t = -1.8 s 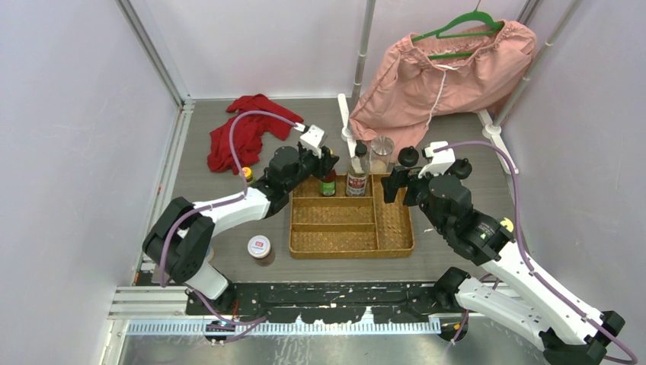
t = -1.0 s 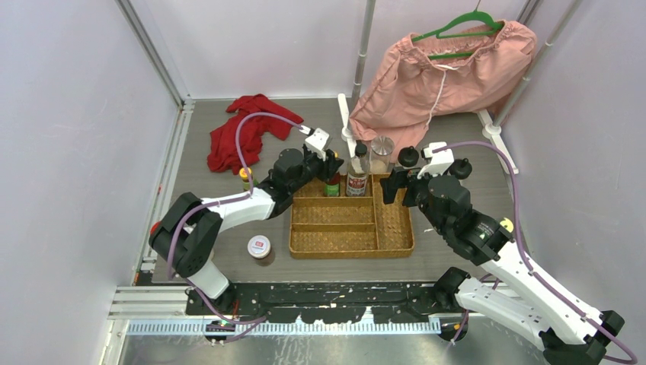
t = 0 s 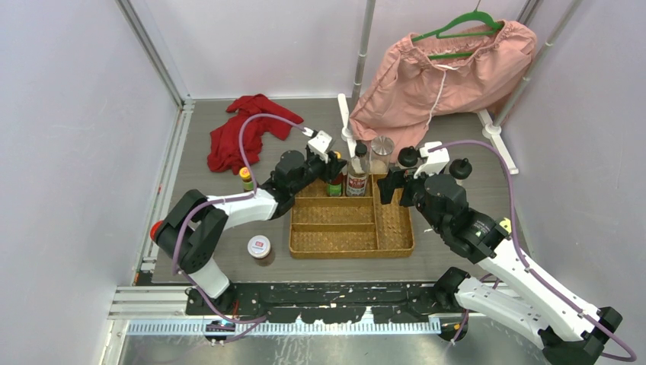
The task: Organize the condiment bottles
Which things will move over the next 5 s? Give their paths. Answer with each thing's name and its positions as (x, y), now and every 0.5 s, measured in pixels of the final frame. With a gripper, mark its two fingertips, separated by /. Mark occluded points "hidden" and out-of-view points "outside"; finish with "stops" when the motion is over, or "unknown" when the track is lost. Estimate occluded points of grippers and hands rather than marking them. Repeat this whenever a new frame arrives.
robot's left gripper: (337, 153)/(345, 159) (335, 153)/(345, 160) (332, 151)/(344, 159) (301, 133)/(319, 141) (256, 173)/(275, 174) (251, 174)/(269, 173) (248, 176)/(265, 173) (238, 185)/(255, 181) (241, 183)/(258, 180) (236, 174)/(253, 171) (231, 174)/(247, 170)
robot's right gripper: (379, 180)/(410, 175) (378, 180)/(409, 176) (377, 181)/(408, 176) (377, 180)/(407, 176) (372, 185)/(402, 181) (373, 189)/(403, 185) (371, 190)/(401, 186) (370, 194)/(399, 191) stops

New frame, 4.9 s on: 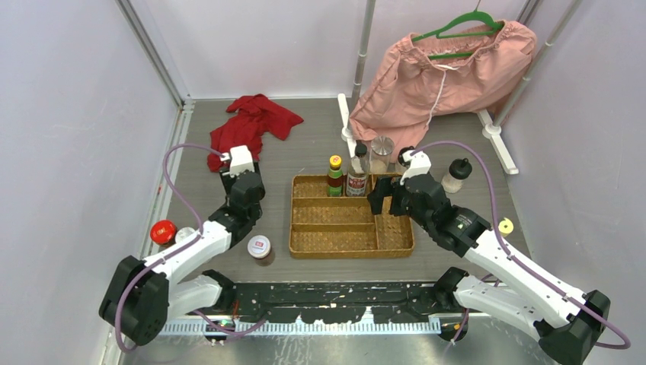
yellow-capped sauce bottle: hidden hidden hidden (254, 186) (265, 182) (270, 174) (280, 170) (295, 173) (309, 176) stops
robot's left gripper: (231, 174)/(248, 170) (231, 169)/(244, 166) (231, 169)/(244, 166) (240, 172)/(252, 171) (255, 168)/(267, 169) (256, 157)/(269, 159) (268, 149)/(280, 152) (300, 153)/(311, 158) (305, 161)/(316, 167) stops

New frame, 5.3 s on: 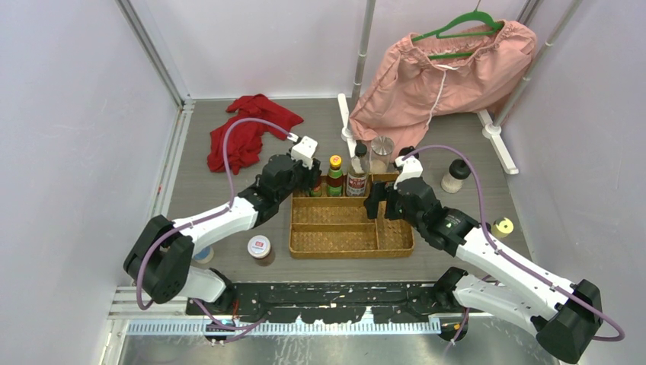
robot's left gripper: (309, 164)/(320, 169) (309, 164)/(320, 169) (308, 157)/(321, 163) (295, 156)/(309, 162) (271, 171)/(285, 173) (270, 182)/(283, 184) (274, 186)/(286, 187) stops
robot's right gripper: (365, 202)/(393, 198) (365, 202)/(393, 198) (364, 203)/(393, 199) (366, 202)/(394, 198) (409, 174)/(438, 185) (402, 168)/(430, 179) (381, 149)/(409, 154) (369, 146)/(397, 147) stops

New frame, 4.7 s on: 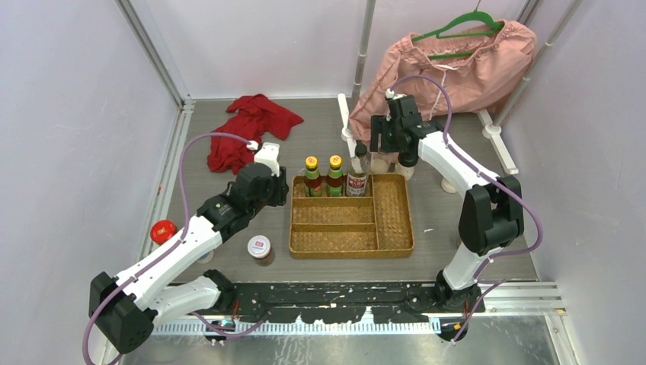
glass jar with silver lid: (381, 155) (383, 151) (389, 141) (399, 162) (396, 182) (392, 182) stops
robot's right gripper: (371, 147)/(393, 147) (374, 139)/(396, 139) (380, 128)/(405, 128) (395, 143)/(421, 143) (386, 176)/(411, 174) (384, 173)/(408, 172) (379, 174)/(403, 172) (379, 177)/(403, 174) (375, 174)/(404, 171) (395, 127)/(427, 131) (393, 143)/(422, 147)

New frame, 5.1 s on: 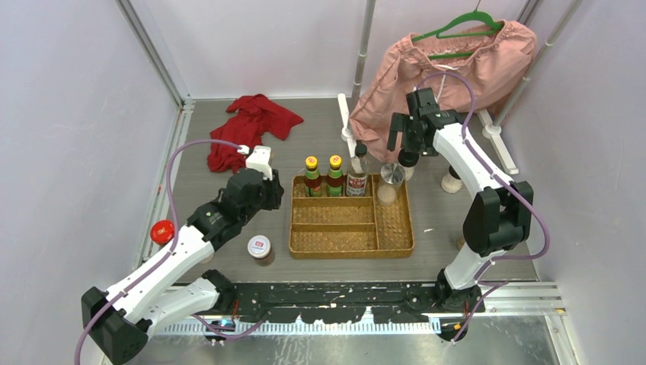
black-capped shaker of white powder: (406, 164) (406, 164) (406, 164) (408, 164) (415, 163) (433, 157) (434, 170) (419, 198) (400, 206) (392, 206) (389, 207)
robot's right gripper: (393, 149)/(422, 154) (393, 161)/(422, 166) (395, 158)/(420, 163) (399, 158)/(419, 162) (406, 157)/(427, 160) (424, 145)/(447, 149) (441, 167)/(467, 173) (416, 196)/(440, 199) (391, 204)/(414, 203) (384, 203)/(406, 203) (382, 207)/(404, 206)

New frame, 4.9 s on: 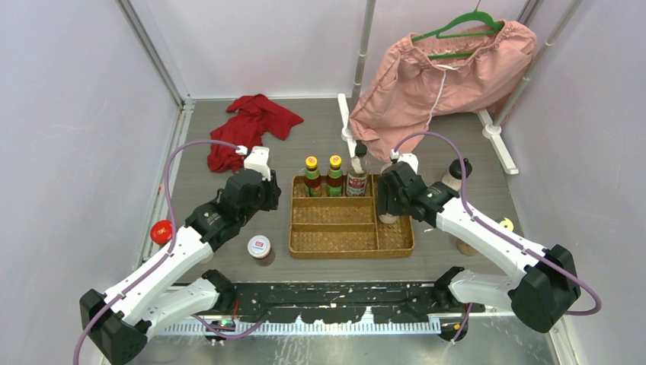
black-capped shaker of white powder: (391, 208) (376, 198) (366, 202) (359, 207) stops
robot's left gripper: (272, 188)/(279, 189) (272, 189)/(279, 189) (272, 189)/(279, 189) (272, 189)/(279, 189) (272, 188)/(279, 189) (268, 193)/(277, 194) (260, 223)/(281, 221) (247, 235)/(275, 228) (242, 250)/(271, 243) (250, 249)/(271, 245) (251, 234)/(273, 230)
robot's right gripper: (382, 206)/(403, 205) (373, 194)/(396, 191) (354, 208)/(376, 201) (350, 210)/(371, 203) (346, 212)/(371, 204) (350, 207)/(379, 199) (368, 200)/(399, 194) (379, 208)/(410, 202) (383, 213)/(413, 207) stops

